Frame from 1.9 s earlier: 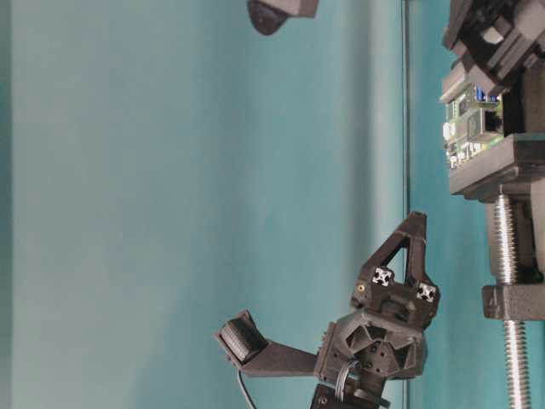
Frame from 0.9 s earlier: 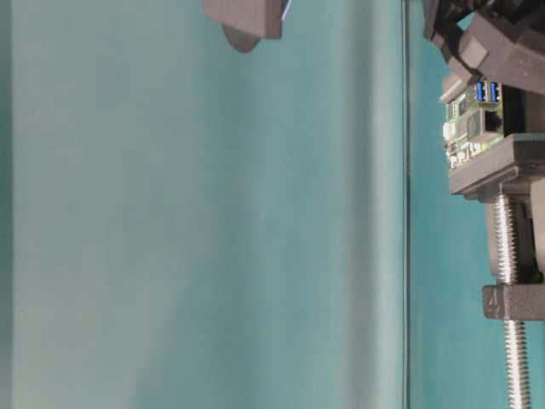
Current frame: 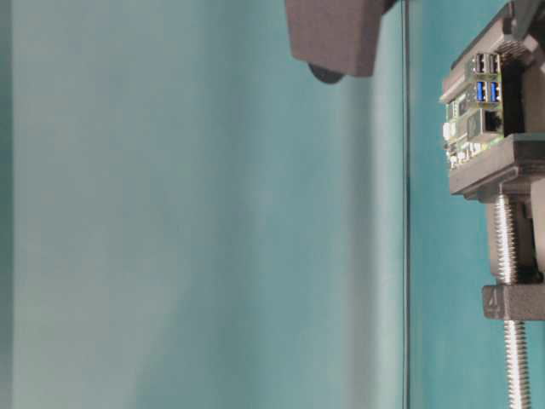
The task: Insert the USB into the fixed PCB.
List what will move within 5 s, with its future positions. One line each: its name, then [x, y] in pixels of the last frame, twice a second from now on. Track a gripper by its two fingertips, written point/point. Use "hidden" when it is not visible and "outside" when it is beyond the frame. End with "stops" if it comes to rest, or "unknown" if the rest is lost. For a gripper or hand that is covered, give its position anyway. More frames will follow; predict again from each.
black USB cable plug: hidden hidden hidden hidden hidden hidden [535, 9] [521, 13] hidden hidden hidden
right gripper: outside outside outside outside outside outside outside [533, 14]/[524, 3] [511, 36]/[504, 22] [500, 48]/[495, 34] [496, 54]/[492, 41]

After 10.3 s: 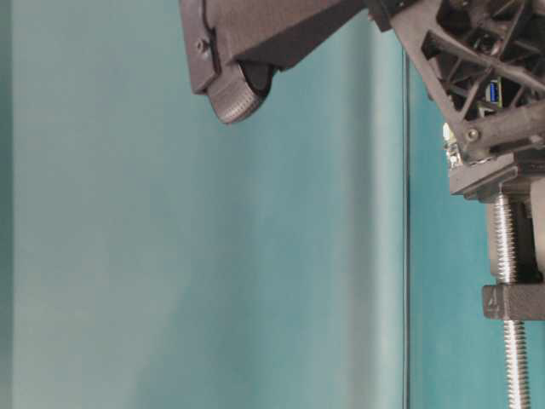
right gripper: [490, 61]/[485, 48] [490, 61]/[485, 48] [492, 64]/[487, 43] [497, 70]/[491, 36] outside outside outside outside outside outside outside

